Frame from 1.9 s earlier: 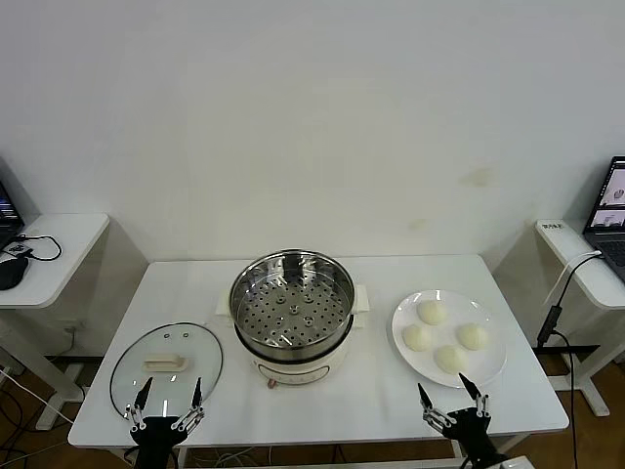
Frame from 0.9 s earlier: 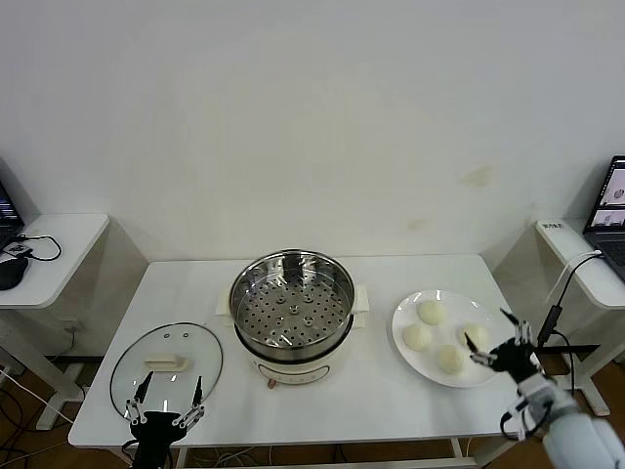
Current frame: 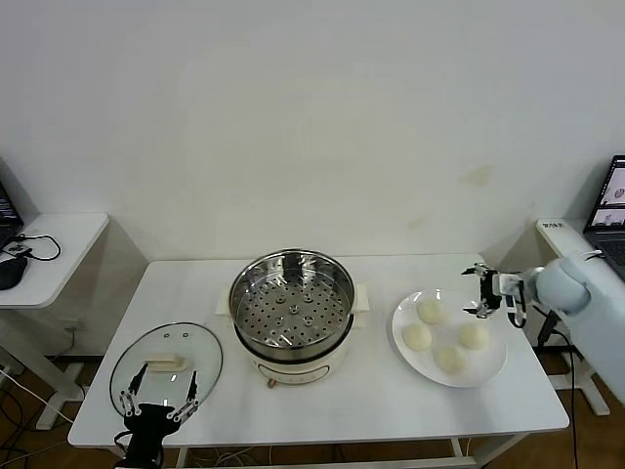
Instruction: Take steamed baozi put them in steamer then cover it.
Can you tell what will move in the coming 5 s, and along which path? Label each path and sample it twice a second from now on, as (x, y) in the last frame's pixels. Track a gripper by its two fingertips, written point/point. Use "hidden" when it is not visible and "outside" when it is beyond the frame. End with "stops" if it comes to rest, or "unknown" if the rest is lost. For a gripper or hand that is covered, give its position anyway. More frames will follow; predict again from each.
white baozi: (432, 312) (432, 312) (432, 312) (432, 312) (430, 304) (421, 266) (386, 237) (335, 233) (318, 249) (301, 266) (291, 276)
robot's left gripper: (150, 366)/(197, 373) (145, 366)/(192, 373) (140, 366)/(187, 373) (140, 367)/(188, 373) (141, 366)/(188, 373) (146, 364)/(193, 372) (144, 364)/(191, 371) (135, 356)/(183, 363) (132, 354)/(180, 360) (130, 351)/(179, 357) (131, 346)/(180, 353)
robot's right gripper: (462, 277)/(463, 311) (450, 293)/(457, 325) (438, 295)/(445, 325) (431, 300)/(438, 324) (434, 297)/(440, 319) (431, 260)/(438, 285) (378, 210)/(387, 237) (300, 235)/(318, 258) (281, 262)/(303, 278) (279, 266)/(304, 280) (283, 250)/(313, 270)

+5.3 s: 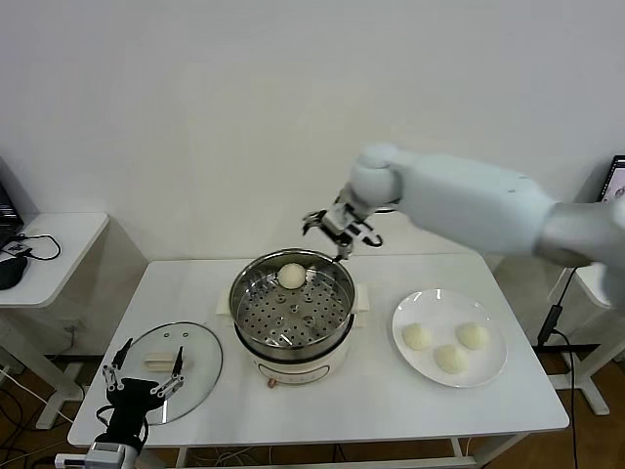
white baozi: (417, 336) (417, 336) (417, 336) (417, 336) (417, 336) (418, 323) (420, 306) (393, 252) (311, 247) (270, 274) (261, 292)
robot's left gripper: (134, 341)/(182, 349) (140, 337)/(187, 346) (134, 341)/(182, 349) (125, 343)/(174, 351) (125, 346)/(173, 353) (125, 346)/(173, 354) (128, 343)/(176, 350) (129, 337)/(176, 345) (118, 338)/(167, 346) (114, 339)/(163, 345) (113, 339)/(162, 346)
robot's right gripper: (318, 232)/(342, 261) (409, 263)/(424, 298) (436, 305)/(448, 340) (424, 313)/(435, 346) (414, 321)/(423, 351) (415, 324)/(421, 346) (419, 291)/(425, 314) (385, 237)/(391, 263) (304, 237)/(309, 264) (264, 265)/(268, 290) (262, 284)/(264, 308)

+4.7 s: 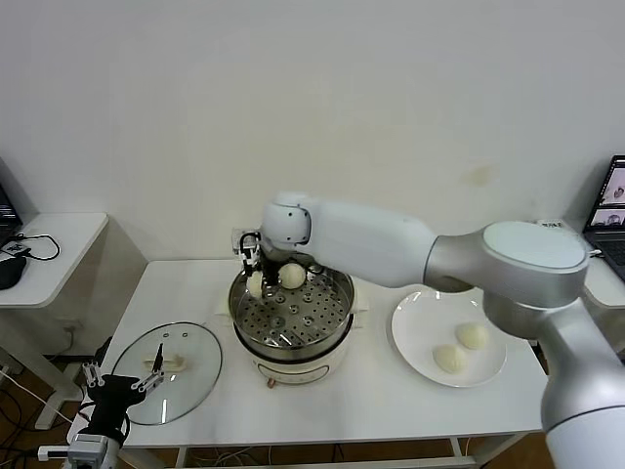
white baozi: (261, 284) (261, 297) (263, 302) stops
white baozi: (450, 359) (450, 359) (450, 359) (450, 359) (450, 359) (450, 359) (450, 359) (450, 359) (454, 343) (458, 328) (424, 277)
robot's left gripper: (114, 339)/(163, 345) (113, 340)/(162, 346) (114, 337)/(163, 344) (125, 333)/(173, 341) (129, 338)/(176, 347) (128, 343)/(174, 352) (125, 344)/(172, 353) (123, 345)/(170, 353) (123, 345)/(170, 353) (125, 342)/(172, 351) (124, 339)/(171, 348)
robot's right gripper: (261, 274)/(264, 299) (263, 285)/(266, 311) (277, 268)/(282, 302) (355, 256)/(367, 291) (438, 296)/(451, 332) (467, 333)/(480, 369) (466, 342)/(476, 377) (450, 343)/(459, 375) (450, 347)/(456, 371) (457, 323)/(463, 347) (429, 259)/(435, 284)

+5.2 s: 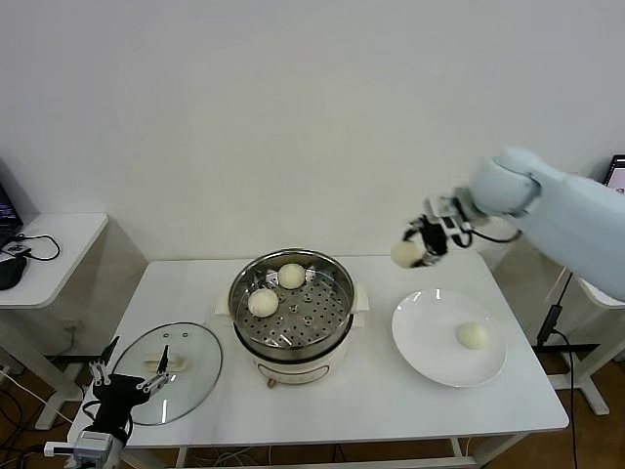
white baozi: (407, 253) (342, 283) (288, 311) (283, 328) stops
white baozi: (473, 336) (473, 336) (473, 336) (473, 336) (473, 336) (473, 336) (473, 336) (473, 336) (473, 336) (473, 336) (465, 314)
robot's left gripper: (121, 339)/(169, 347) (112, 337)/(161, 345) (108, 337)/(158, 344) (108, 336)/(158, 342) (108, 333)/(158, 340) (115, 329)/(164, 338) (123, 328)/(171, 338) (120, 332)/(168, 342) (118, 335)/(166, 345) stops
robot's right gripper: (399, 240)/(406, 265) (313, 262)/(328, 285) (278, 308)/(299, 324) (270, 321)/(299, 337) (279, 290)/(313, 311) (355, 256)/(380, 288) (448, 287)/(462, 322) (483, 311)/(493, 346) (476, 315)/(484, 347) (470, 322)/(477, 350) (473, 317)/(478, 341)

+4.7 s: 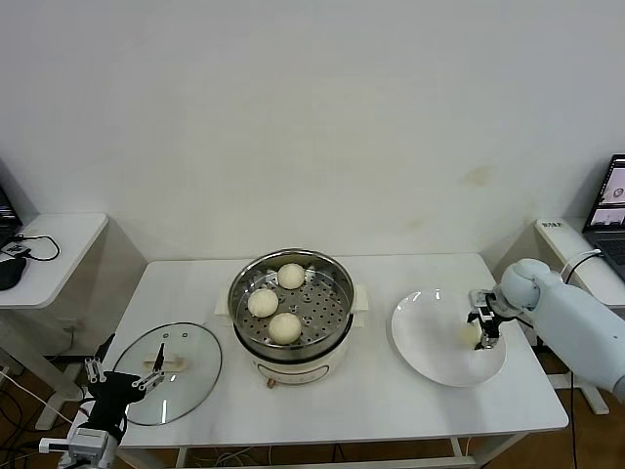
white baozi: (473, 336) (460, 300) (443, 261) (370, 251) (342, 272) (320, 291) (318, 296) stops
robot's left gripper: (117, 336)/(164, 345) (118, 334)/(166, 343) (121, 329)/(168, 339) (117, 330)/(165, 339) (114, 331)/(162, 340) (113, 330)/(162, 339) (113, 331)/(162, 339) (113, 329)/(161, 338) (115, 327)/(163, 335) (114, 327)/(163, 334) (106, 322)/(152, 335)
robot's right gripper: (471, 323)/(476, 348) (473, 306)/(478, 330) (438, 249)/(444, 275) (366, 239)/(372, 267) (323, 263)/(327, 291) (322, 279)/(324, 305) (319, 284)/(320, 310) (323, 270)/(324, 304) (335, 239)/(328, 275) (359, 210)/(333, 242) (485, 240)/(441, 251)

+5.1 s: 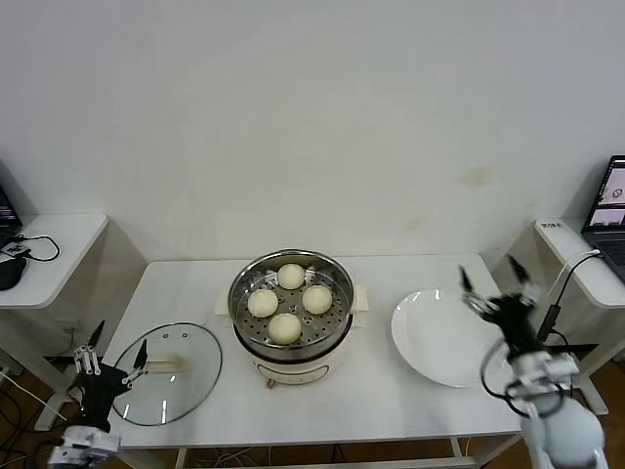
glass lid with cream handle: (166, 373) (166, 373) (166, 373) (166, 373) (163, 371) (160, 369) (156, 365) (141, 349) (147, 318) (193, 304) (247, 295)
robot's left gripper: (106, 322)/(148, 340) (133, 347)/(148, 372) (148, 350)/(154, 376) (155, 337)/(159, 362) (157, 326)/(162, 351) (158, 332)/(162, 347) (156, 336)/(157, 338) (135, 322)/(136, 324) (135, 284)/(137, 286) (182, 256)/(184, 258) (247, 250)/(248, 253)
robot's right gripper: (514, 256)/(468, 263) (576, 307)/(523, 305) (586, 326)/(532, 322) (588, 337)/(532, 333) (585, 342)/(530, 337) (580, 343)/(525, 339) (578, 342)/(523, 338) (565, 337)/(512, 336) (548, 334)/(496, 335) (528, 331)/(479, 335) (511, 327)/(464, 334)

